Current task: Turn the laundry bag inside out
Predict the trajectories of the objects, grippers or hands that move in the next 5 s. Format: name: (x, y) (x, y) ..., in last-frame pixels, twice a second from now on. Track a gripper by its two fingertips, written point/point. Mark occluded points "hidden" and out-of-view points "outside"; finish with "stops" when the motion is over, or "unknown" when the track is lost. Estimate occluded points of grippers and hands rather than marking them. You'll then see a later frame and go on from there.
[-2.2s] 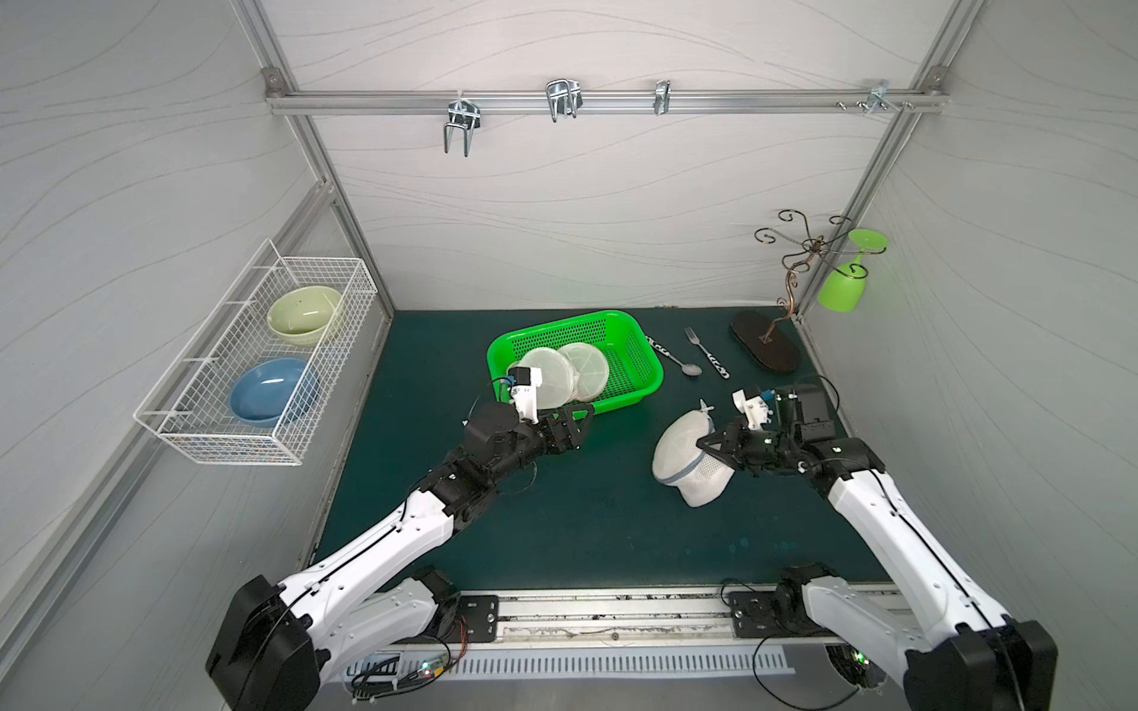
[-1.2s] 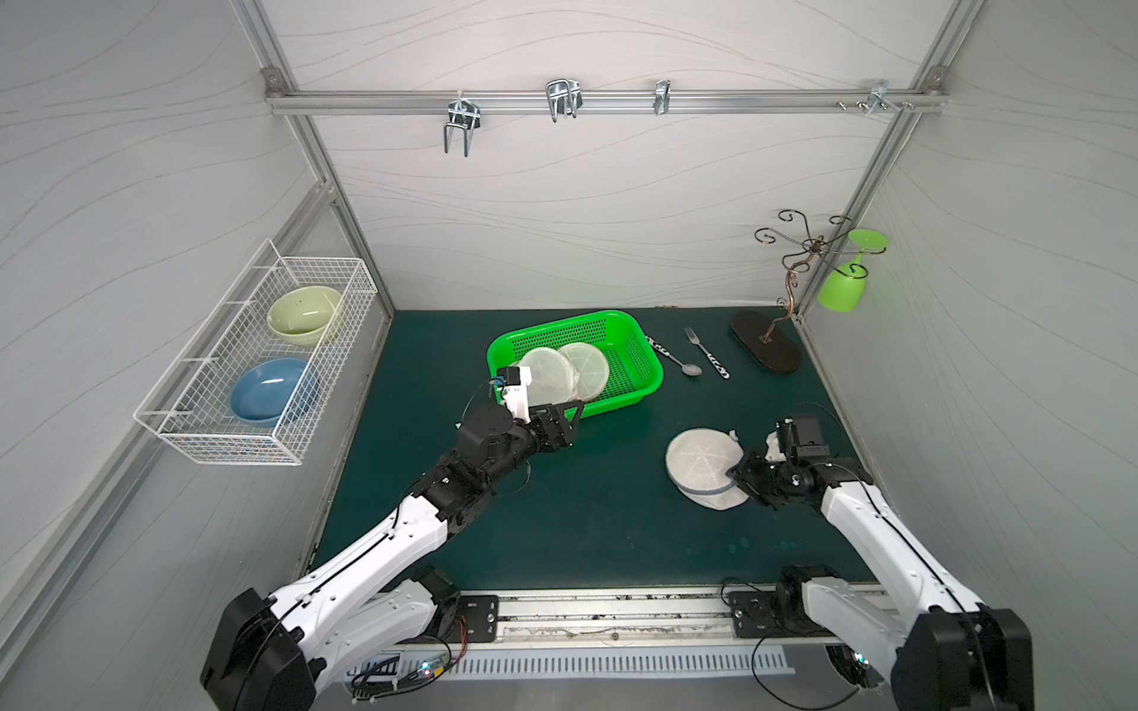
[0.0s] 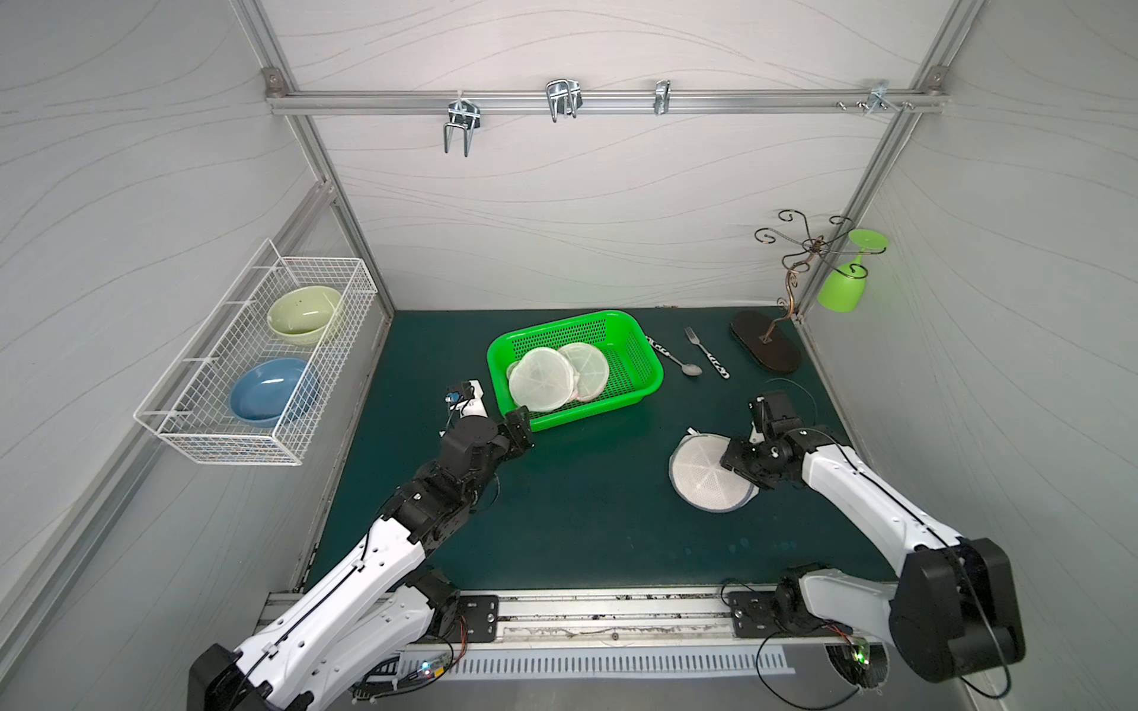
white mesh laundry bag with pink trim: (558, 377) (558, 377) (558, 377) (558, 377) (557, 378) (560, 356) (598, 332) (633, 373) (636, 402) (631, 410) (598, 396)
left gripper: (526, 407)/(519, 412) (507, 410)/(501, 415) (494, 413)/(489, 418) (490, 414)/(484, 419) (488, 413)/(482, 418) (489, 407)/(482, 414) (518, 406)/(500, 409) (591, 443)/(571, 399) (623, 447)/(603, 400) (617, 425)/(608, 403) (585, 401)/(581, 393)
right gripper: (720, 464)/(725, 453) (629, 402)/(637, 387) (572, 376)/(581, 361) (560, 371)/(568, 358) (560, 371)/(566, 362) (569, 343)/(574, 337) (617, 314)/(620, 309) (656, 351)/(659, 346) (655, 373)/(658, 368) (650, 372)/(654, 366) (658, 422)/(677, 413)

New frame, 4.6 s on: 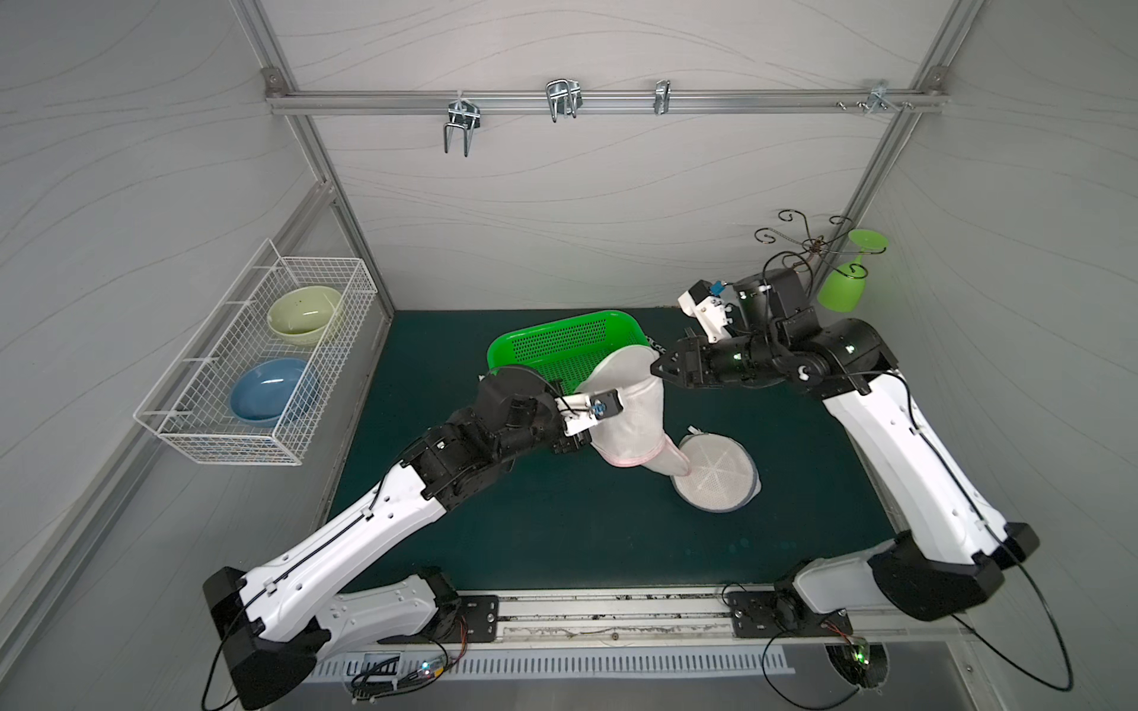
white mesh laundry bag with pink trim: (629, 411) (587, 391) (600, 406) (610, 412) (610, 432) (616, 457) (616, 476) (610, 462) (619, 435) stops
left gripper: (613, 418)/(608, 403) (574, 395)/(571, 389) (579, 398)/(576, 393) (585, 403)/(581, 400) (584, 426)/(580, 421) (589, 454)/(587, 449) (589, 462)/(587, 456) (589, 449)/(587, 444) (593, 440)/(590, 435) (595, 432)/(591, 427) (595, 424)/(592, 419)
right gripper: (649, 370)/(653, 364) (662, 441)/(686, 430) (639, 442)/(645, 407) (634, 415)/(639, 401) (641, 425)/(644, 412) (638, 435)/(640, 420) (637, 440)/(638, 431) (642, 439)/(643, 434) (638, 415)/(641, 410) stops

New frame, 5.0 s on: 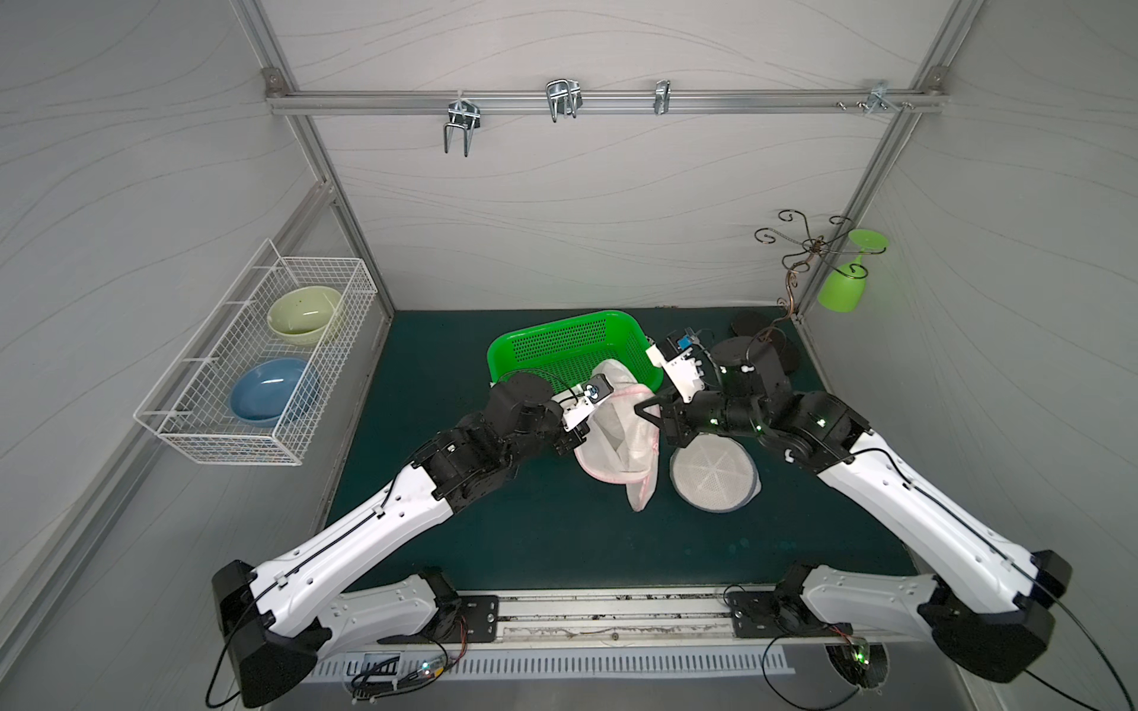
white mesh laundry bag with pink trim: (621, 432) (626, 453) (638, 473) (637, 476) (637, 476) (633, 471) (626, 458) (636, 440) (638, 428) (631, 454) (625, 476)
left gripper: (596, 425)/(592, 419) (589, 416)/(585, 411) (597, 411)/(594, 405) (601, 421)/(597, 416) (598, 437)/(595, 430) (589, 442)/(587, 435) (574, 437)/(570, 429) (574, 443)/(559, 429) (570, 439)/(552, 424) (583, 458)/(570, 425) (595, 470)/(588, 437)
right gripper: (633, 409)/(637, 403) (635, 450)/(638, 444) (645, 466)/(649, 460) (656, 466)/(658, 460) (657, 453)/(660, 449) (655, 443)/(659, 439) (650, 436)/(653, 432) (649, 428)/(653, 425) (648, 422)/(651, 419) (637, 446)/(641, 441) (629, 463)/(632, 458)

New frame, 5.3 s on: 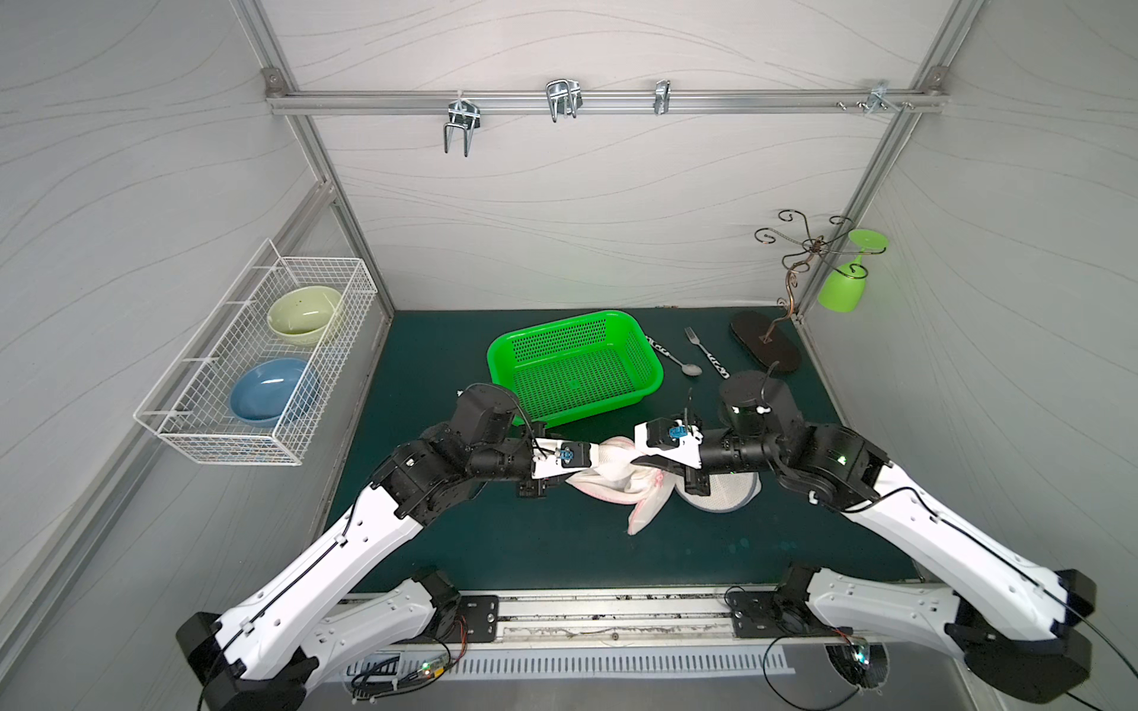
white mesh laundry bag with pink trim: (624, 478) (622, 467) (606, 459) (607, 458) (614, 458) (619, 453) (611, 433) (602, 412) (591, 386) (588, 368) (591, 363)
left gripper: (597, 466)/(594, 451) (599, 460)/(596, 453) (589, 462)/(585, 457) (588, 462)/(584, 457) (588, 471)/(585, 466) (591, 475)/(589, 470) (591, 450)/(589, 446) (591, 425)/(588, 421) (586, 399)/(583, 395) (585, 379)/(581, 376) (589, 375)/(585, 371)
right gripper: (628, 462)/(631, 457) (629, 453)/(637, 432) (651, 469)/(660, 443) (629, 456)/(639, 440) (632, 437)/(636, 431) (645, 424)/(650, 416) (656, 420)/(666, 408) (657, 422)/(670, 407) (624, 433)/(629, 424) (617, 404)/(620, 399) (622, 390)/(626, 384)

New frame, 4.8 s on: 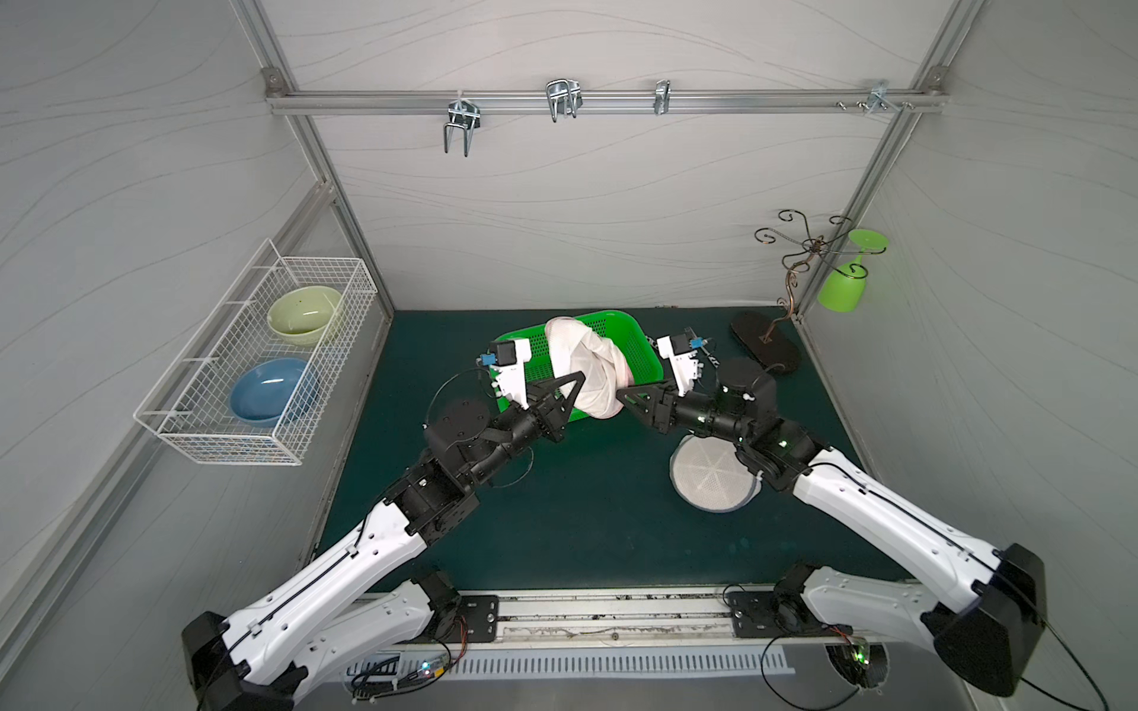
white mesh laundry bag with pink trim: (587, 366) (597, 359) (613, 354) (610, 377) (592, 411) (574, 444) (576, 447) (601, 437) (601, 436) (605, 449) (606, 455)
left gripper: (585, 377)/(581, 373) (594, 371)/(590, 368) (608, 375)/(605, 371) (601, 384)/(597, 380) (589, 412)/(585, 407) (573, 443)/(571, 437) (573, 449)/(571, 443) (588, 463)/(585, 460) (587, 462)/(583, 456) (585, 472)/(582, 467) (584, 479)/(581, 473)
right gripper: (615, 395)/(619, 389) (633, 384)/(637, 377) (651, 361)/(656, 354) (649, 368)/(656, 361) (653, 414)/(670, 398) (658, 418)/(670, 391) (622, 447)/(626, 416) (624, 439)/(630, 406) (630, 448)/(636, 415) (623, 437)/(627, 419) (628, 422)/(632, 415)

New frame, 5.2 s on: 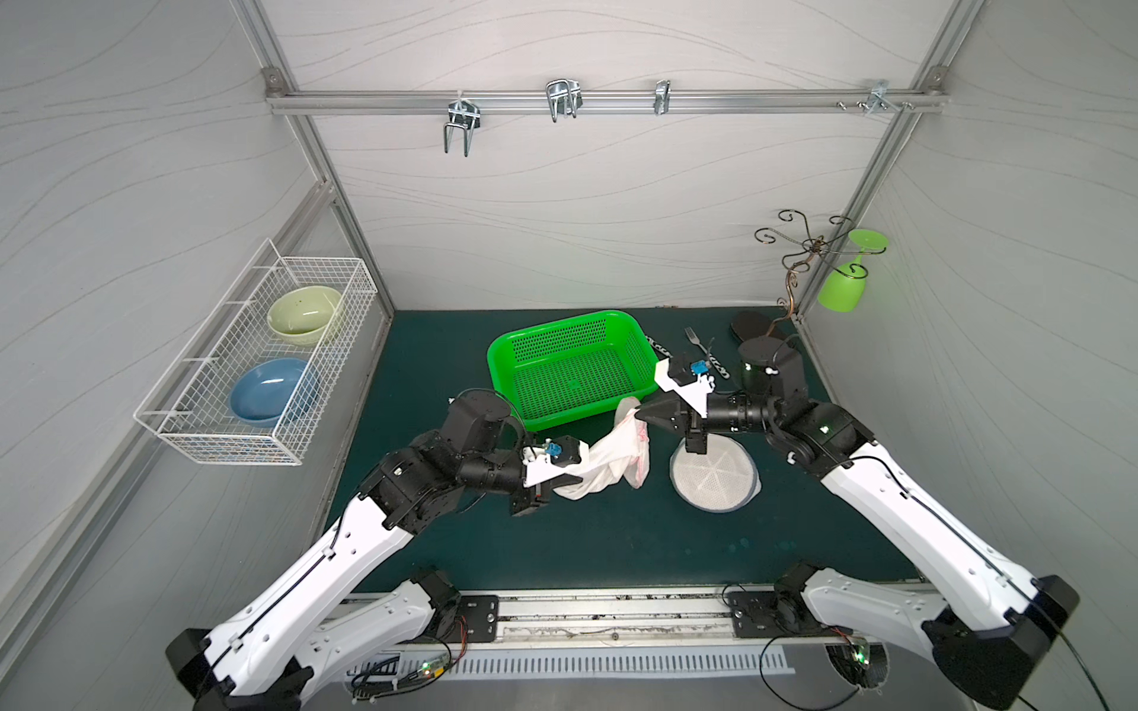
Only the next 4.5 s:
white mesh laundry bag with pink trim: (606, 455) (610, 452) (598, 425) (577, 406) (571, 411) (588, 410) (621, 395) (612, 414) (618, 395) (626, 382)
left gripper: (583, 480)/(581, 475) (587, 474)/(584, 469) (585, 437)/(581, 432) (577, 403)/(574, 398) (569, 390)/(565, 385) (567, 394)/(554, 384) (565, 405)/(539, 387) (585, 414)/(574, 387) (580, 404)/(576, 398) (601, 418)/(596, 412)
right gripper: (633, 416)/(637, 411) (640, 409)/(649, 396) (651, 419)/(665, 391) (616, 450)/(625, 418) (585, 422)/(592, 405) (607, 397)/(610, 391) (654, 386)/(658, 382) (651, 391)/(654, 386) (662, 370)/(665, 365) (661, 344)/(665, 339)

